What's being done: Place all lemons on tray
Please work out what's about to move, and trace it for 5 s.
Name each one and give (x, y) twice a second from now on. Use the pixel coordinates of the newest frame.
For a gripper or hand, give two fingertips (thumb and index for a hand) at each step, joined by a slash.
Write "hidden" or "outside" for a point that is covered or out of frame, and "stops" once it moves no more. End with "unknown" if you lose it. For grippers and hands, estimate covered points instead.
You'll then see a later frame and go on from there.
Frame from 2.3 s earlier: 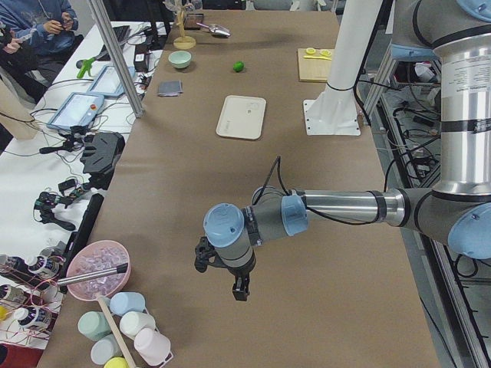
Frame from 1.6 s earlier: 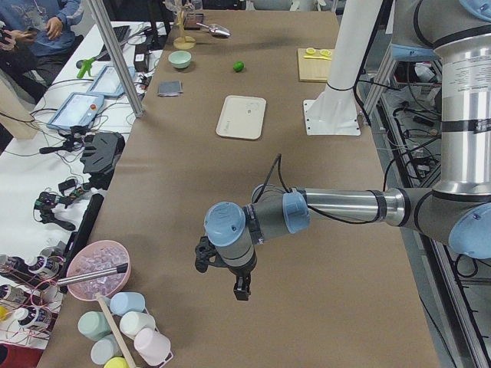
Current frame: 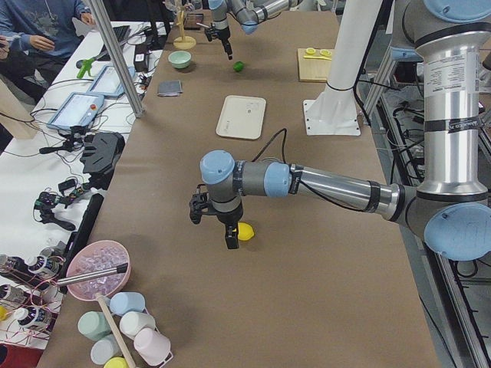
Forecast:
yellow lemon: (243, 232) (243, 232) (243, 232) (243, 232) (243, 232) (243, 232) (243, 231) (243, 227) (233, 199) (220, 165) (215, 137)
green lime: (239, 67) (238, 66) (238, 66) (238, 66) (237, 64) (232, 66) (231, 74) (239, 90) hidden hidden hidden
hand on the left: (51, 41)/(54, 46) (62, 47)/(66, 53) (73, 54)/(77, 59) (83, 59)/(87, 64) stops
hand on the right: (89, 17)/(94, 21) (97, 18)/(103, 21) (105, 18)/(111, 20) (112, 19)/(118, 20) (112, 20)/(118, 21) (111, 22)/(116, 24) (106, 26)/(111, 29) (97, 30)/(101, 34) stops
robot's left gripper: (235, 247)/(236, 222) (238, 236)/(238, 214) (236, 236)/(236, 215) (230, 239)/(231, 218) (231, 237)/(232, 216) (235, 237)/(235, 216) (241, 240)/(241, 224) (241, 235)/(241, 220) (237, 213)/(238, 200) (216, 176)/(218, 163) (208, 141)/(209, 130)
robot's right gripper: (231, 60)/(227, 53) (237, 67)/(232, 60) (239, 69)/(234, 62) (238, 68)/(235, 64) (238, 67)/(235, 63) (232, 66)/(229, 63) (233, 77)/(228, 75) (242, 94)/(236, 93) (244, 95)/(234, 93) (232, 81)/(222, 78) (231, 69)/(222, 66)

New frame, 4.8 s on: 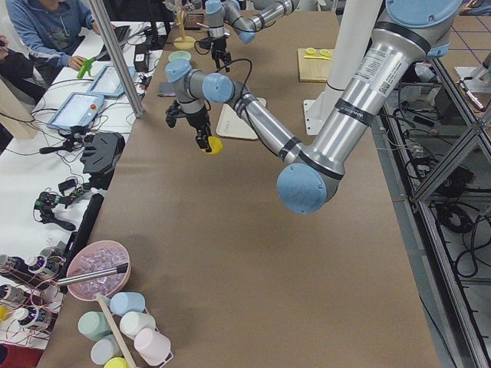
yellow lemon: (212, 145) (219, 125) (227, 110) (235, 110) (239, 118) (239, 120) (239, 122) stops
robot's left gripper: (209, 153)/(211, 142) (216, 127)/(216, 117) (226, 114)/(224, 106) (236, 116)/(233, 108) (239, 123)/(237, 116) (239, 130)/(236, 122) (233, 127)/(231, 115) (221, 132)/(220, 119) (212, 170)/(214, 154) (202, 217)/(207, 196) (205, 255)/(210, 229)
robot's right gripper: (228, 73)/(219, 70) (236, 60)/(228, 56) (234, 42)/(229, 37) (231, 24)/(231, 18) (232, 15)/(233, 8) stops

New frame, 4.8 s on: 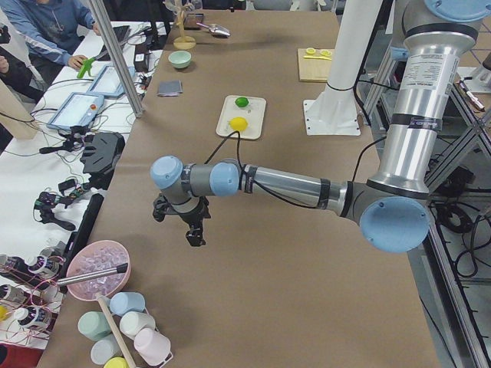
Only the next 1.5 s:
robot's left gripper: (203, 242)/(208, 219) (210, 266)/(215, 239) (227, 274)/(231, 246) (234, 279)/(236, 250)

